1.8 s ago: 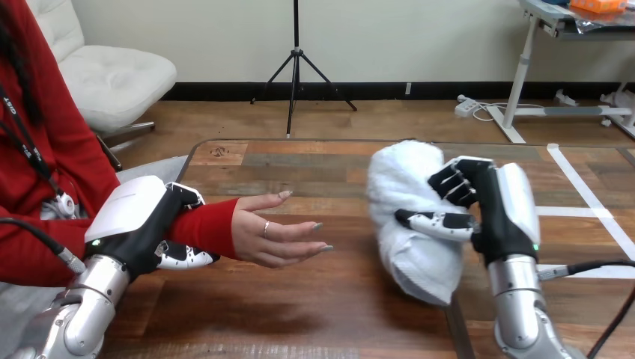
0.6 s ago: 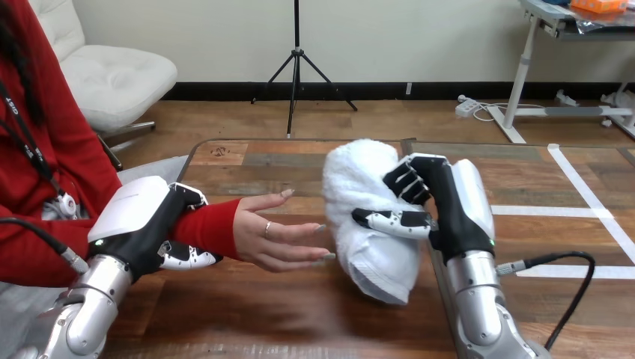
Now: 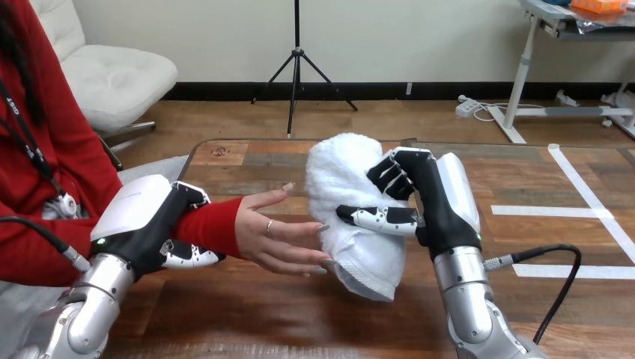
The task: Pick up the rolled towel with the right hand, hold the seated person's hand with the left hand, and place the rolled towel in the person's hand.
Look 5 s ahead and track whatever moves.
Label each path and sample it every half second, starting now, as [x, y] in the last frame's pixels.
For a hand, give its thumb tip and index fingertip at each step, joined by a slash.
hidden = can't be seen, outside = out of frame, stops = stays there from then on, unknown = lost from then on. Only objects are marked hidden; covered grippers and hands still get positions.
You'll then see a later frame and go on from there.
white rolled towel: [355, 215] [346, 200] [336, 185] [327, 172] [321, 164] [323, 160] [326, 156] [325, 154] [324, 157] [326, 163] [324, 163]
left robot hand: [224, 256]/[210, 204] [228, 247]/[212, 196] [232, 238]/[213, 187] [236, 229]/[216, 178] [241, 223]/[218, 170] [244, 217]/[221, 163] [245, 211]/[222, 159] stops
right robot hand: [336, 211]/[368, 176] [326, 199]/[359, 161] [317, 187]/[350, 147] [309, 178]/[341, 134] [305, 175]/[335, 126] [305, 172]/[335, 122] [305, 165]/[337, 118] [303, 160]/[336, 115] [302, 160]/[335, 116] stops
human hand: [293, 185]/[327, 226] [288, 172]/[327, 210] [284, 158]/[326, 195] [275, 137]/[323, 178] [262, 114]/[320, 166] [264, 107]/[322, 162] [270, 108]/[323, 147] [272, 113]/[319, 136] [274, 121]/[311, 135] [277, 132]/[305, 138] [275, 137]/[301, 139]

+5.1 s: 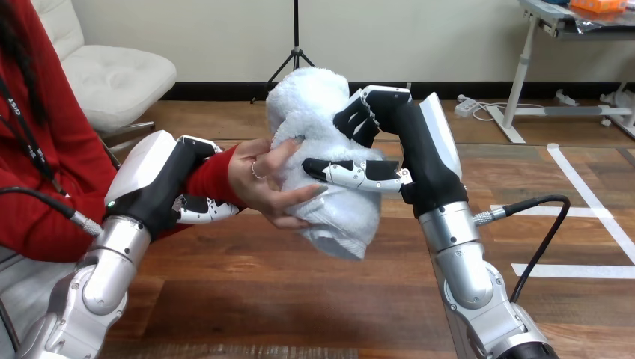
white rolled towel: [323, 163] [325, 164] [326, 166] [324, 164] [323, 156] [327, 149] [335, 143] [341, 145] [344, 160] [337, 172] [318, 190]
left robot hand: [244, 207]/[222, 155] [245, 207]/[223, 155] [247, 206]/[224, 155] [248, 206]/[224, 154] [251, 205]/[227, 152] [262, 204]/[234, 147] [282, 201]/[245, 141] [290, 192]/[256, 132] [284, 195]/[247, 126] [270, 201]/[231, 138] [254, 201]/[207, 139]
right robot hand: [303, 165]/[333, 121] [305, 166]/[335, 122] [307, 168]/[338, 123] [311, 164]/[338, 118] [322, 155]/[339, 107] [345, 146]/[349, 102] [372, 132]/[365, 94] [383, 130]/[376, 93] [390, 136]/[385, 101] [399, 142]/[396, 102] [421, 140]/[412, 100]
human hand: [275, 138]/[301, 139] [276, 138]/[302, 140] [277, 138]/[304, 141] [277, 136]/[303, 136] [278, 126]/[303, 124] [281, 120]/[306, 115] [288, 113]/[312, 107] [294, 115]/[317, 110] [299, 135]/[322, 130] [296, 150]/[316, 148] [279, 167]/[298, 164]

